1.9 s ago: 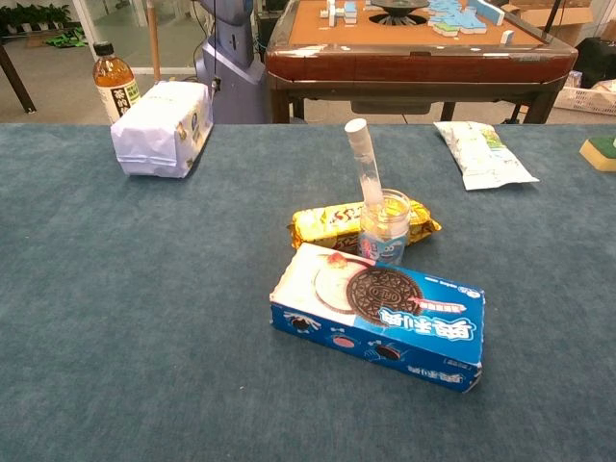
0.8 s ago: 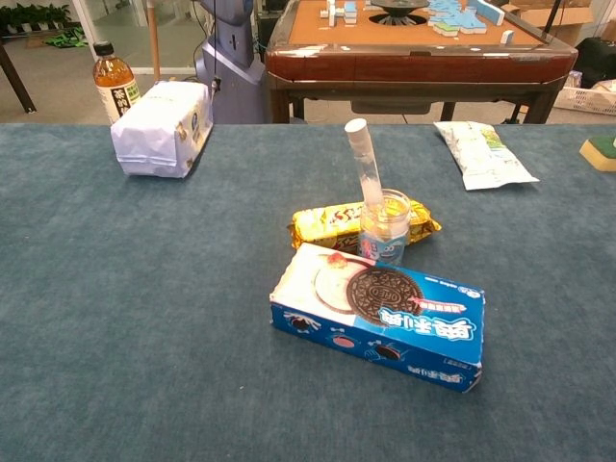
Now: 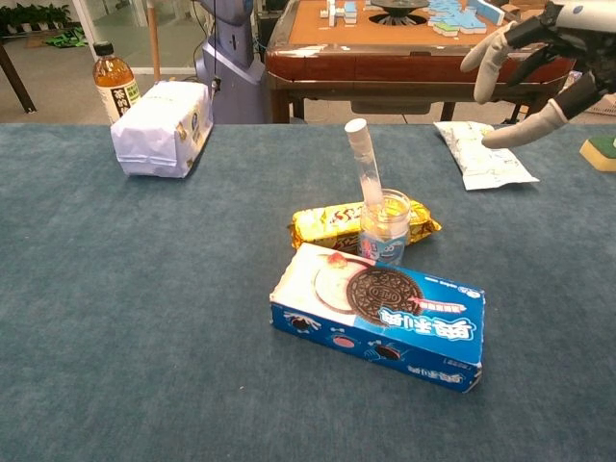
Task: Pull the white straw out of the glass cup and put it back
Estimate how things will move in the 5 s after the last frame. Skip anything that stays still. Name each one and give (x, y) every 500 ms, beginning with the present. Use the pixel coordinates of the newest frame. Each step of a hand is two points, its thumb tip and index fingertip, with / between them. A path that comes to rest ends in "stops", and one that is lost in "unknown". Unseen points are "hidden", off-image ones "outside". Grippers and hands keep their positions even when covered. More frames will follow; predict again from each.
clear straw-like tube with white cap: (371, 188) (371, 188) (371, 188) (371, 188) (370, 187) (371, 180) (381, 155) (405, 118) (427, 89) (452, 79) (498, 87)
five-fingered robot hand: (484, 142)/(480, 101) (415, 166)/(415, 130) (379, 183)/(381, 148) (366, 188)/(370, 157) (357, 183)/(363, 162) (359, 175)/(366, 160) (372, 149)/(381, 135) (399, 102)/(407, 91) (424, 66)/(431, 56) (454, 49)/(461, 38) (500, 59)/(507, 48)

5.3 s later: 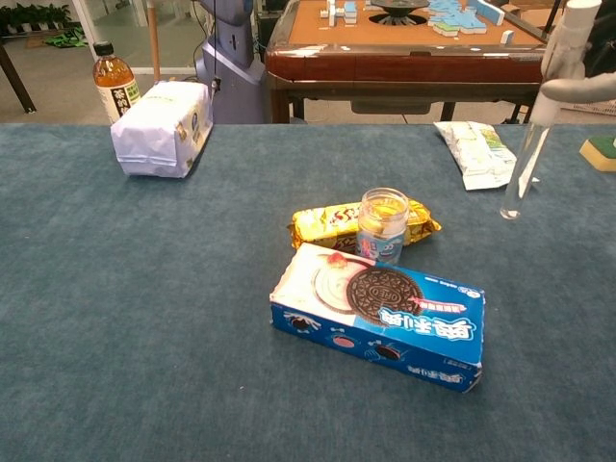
clear straw-like tube with white cap: (546, 108) (535, 101) (541, 119) (546, 101) (548, 134) (548, 97) (546, 116) (550, 123) (545, 119) (515, 82) (452, 58)
five-fingered robot hand: (542, 89)/(549, 77) (543, 69)/(549, 60) (545, 95)/(548, 84) (555, 77)/(557, 67) (550, 114)/(554, 101) (556, 75)/(560, 64) (548, 96)/(553, 84) (549, 104)/(554, 92) (545, 100)/(551, 89) (519, 52)/(525, 43) (455, 23)/(462, 17)

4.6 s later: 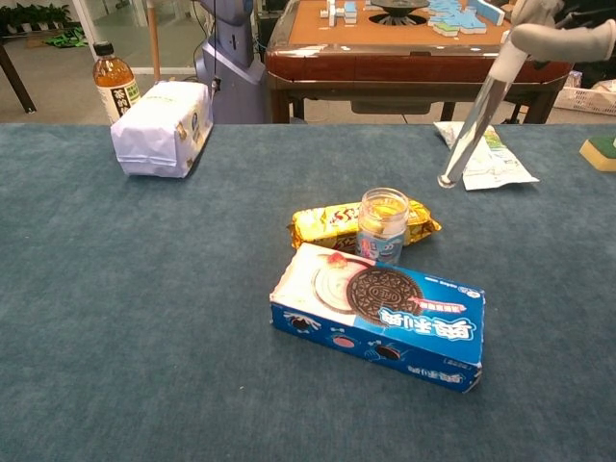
clear straw-like tube with white cap: (506, 69) (438, 55) (413, 82) (403, 114) (399, 149) (398, 166) (394, 178) (393, 186) (393, 184) (389, 191) (386, 195)
five-fingered robot hand: (512, 36)/(518, 27) (441, 19)/(449, 14) (408, 60)/(419, 51) (397, 96)/(406, 86) (393, 132)/(402, 121) (391, 151)/(399, 140) (387, 167)/(395, 156) (385, 178)/(394, 168) (384, 175)/(394, 165) (392, 172)/(414, 155) (419, 157)/(449, 132)

